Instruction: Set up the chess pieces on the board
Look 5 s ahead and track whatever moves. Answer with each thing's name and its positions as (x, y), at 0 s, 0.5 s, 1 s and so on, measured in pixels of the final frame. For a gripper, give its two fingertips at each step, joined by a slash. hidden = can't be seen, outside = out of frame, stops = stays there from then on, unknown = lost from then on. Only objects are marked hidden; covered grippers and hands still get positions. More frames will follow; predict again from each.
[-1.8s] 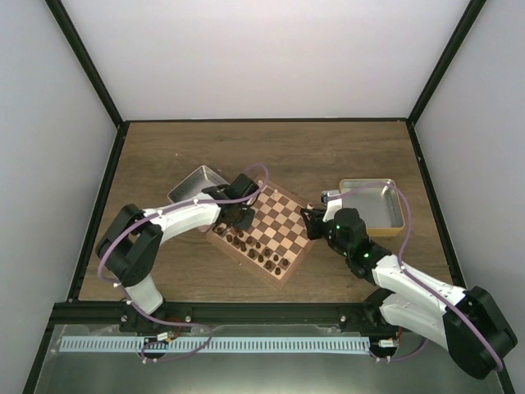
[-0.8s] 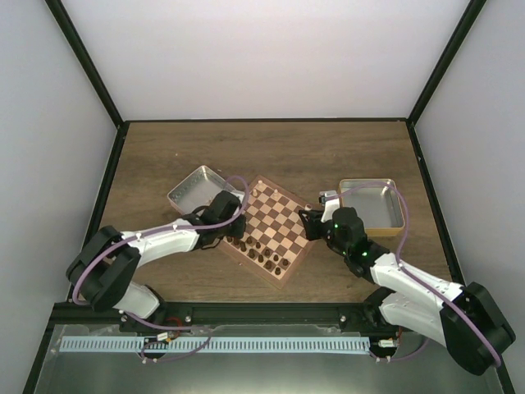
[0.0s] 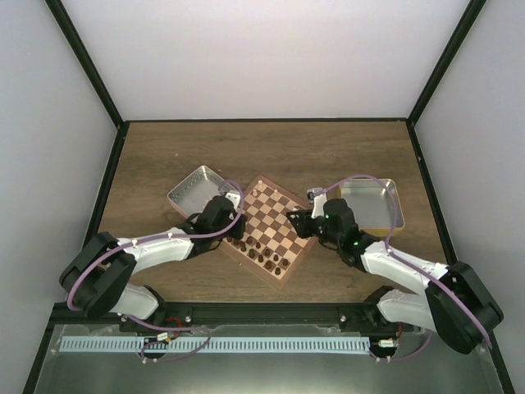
left gripper: (234, 234)/(241, 236) (246, 222)/(252, 217) (259, 214)/(264, 209) (264, 210)/(270, 205) (267, 207)/(272, 202) (267, 207)/(272, 202) (267, 206)/(272, 201) (266, 205)/(272, 200) (264, 204)/(270, 198) (261, 198)/(269, 184) (269, 204)/(272, 194)
right gripper: (286, 214)/(292, 212) (294, 209)/(300, 207) (299, 206)/(304, 204) (299, 206)/(304, 204) (299, 206)/(304, 204) (298, 206)/(304, 204) (298, 207)/(304, 204) (298, 207)/(304, 204) (296, 207)/(302, 204) (285, 206)/(289, 202) (280, 204)/(282, 199)

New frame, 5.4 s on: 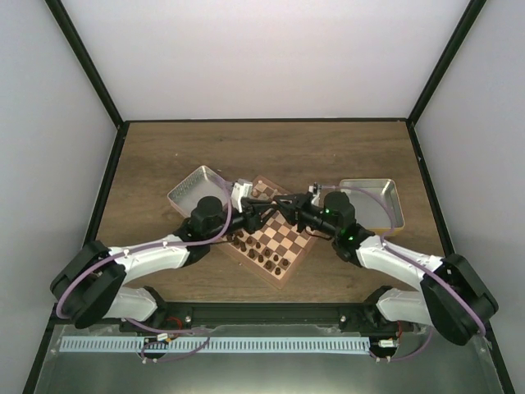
left gripper: (276, 210)/(275, 203) (269, 203)/(269, 197) (237, 215)/(242, 211) (221, 222)/(228, 219) (221, 222)/(228, 219) (224, 222)/(230, 220) (234, 217)/(241, 217) (243, 216)/(249, 217) (248, 218)/(254, 219) stops
right gripper: (275, 203)/(275, 197) (266, 197)/(264, 188) (263, 197)/(263, 188) (259, 198)/(260, 190) (257, 197)/(258, 189) (278, 210)/(280, 200) (301, 219)/(303, 210) (310, 223)/(312, 214) stops

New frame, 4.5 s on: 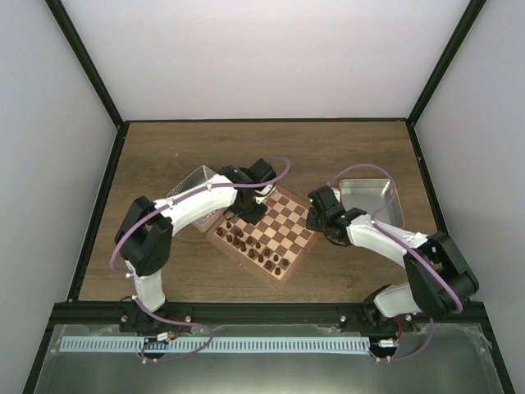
left gripper: (249, 218)/(257, 221) (247, 217)/(256, 220) (237, 209)/(246, 211) (219, 207)/(227, 194) (210, 209)/(217, 184) stops
right gripper: (308, 224)/(311, 215) (306, 222)/(308, 213) (295, 218)/(297, 207) (264, 220)/(266, 209) (251, 222)/(252, 213) (263, 216)/(264, 209) (278, 210)/(278, 203) (278, 206)/(279, 200) stops

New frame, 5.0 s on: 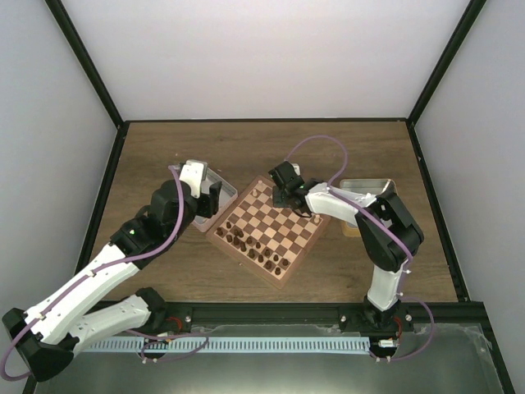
left gripper: (212, 211)/(220, 186) (212, 211)/(220, 186) (212, 211)/(220, 186) (212, 211)/(220, 186) (212, 211)/(220, 186) (212, 211)/(220, 186) (212, 211)/(220, 186) (212, 211)/(220, 186) (210, 204)/(220, 199) (204, 202)/(214, 201) (203, 204)/(212, 203)

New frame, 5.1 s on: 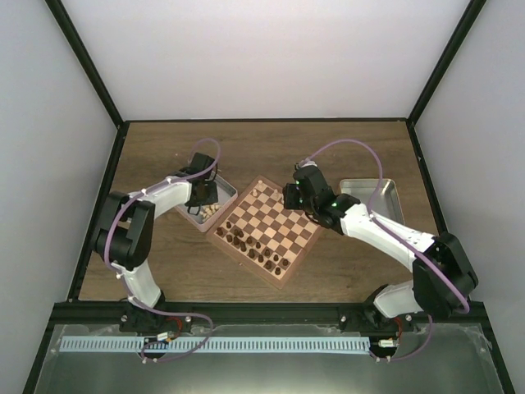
light wooden pawn: (208, 205) hidden hidden hidden hidden hidden hidden hidden hidden (262, 198) (262, 198)
left gripper: (203, 205)/(212, 204) (202, 199)/(208, 198) (229, 195)/(234, 195) (253, 196)/(258, 197) (261, 197)/(266, 199) (262, 197)/(267, 199) (261, 198)/(266, 199) (260, 199)/(265, 200) (254, 198)/(261, 200) (240, 195)/(247, 196) (208, 202)/(216, 201)
right gripper: (285, 204)/(286, 194) (288, 205)/(289, 194) (297, 208)/(298, 197) (302, 210)/(303, 199) (303, 210)/(304, 199) (304, 210)/(304, 199) (304, 210)/(304, 199) (304, 210)/(304, 199) (301, 210)/(302, 200) (295, 211)/(296, 200) (270, 207)/(270, 196)

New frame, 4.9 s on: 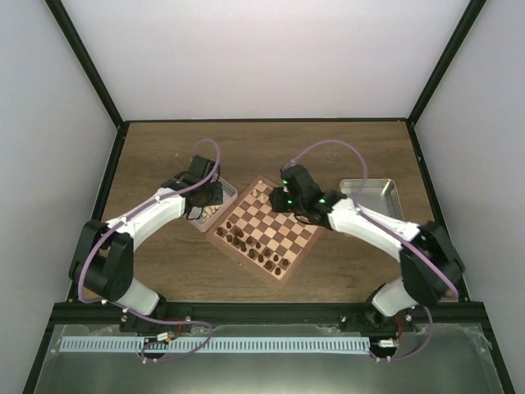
left gripper: (208, 203)/(217, 202) (206, 202)/(214, 200) (204, 201)/(212, 199) (204, 201)/(212, 199) (204, 202)/(212, 199) (204, 205)/(212, 202) (204, 209)/(212, 207) (201, 210)/(209, 207) (202, 214)/(209, 211) stops
right gripper: (273, 207)/(273, 196) (261, 207)/(261, 197) (252, 206)/(253, 196) (253, 203)/(254, 193) (255, 199)/(255, 189) (257, 199)/(257, 189) (259, 200)/(260, 191) stops

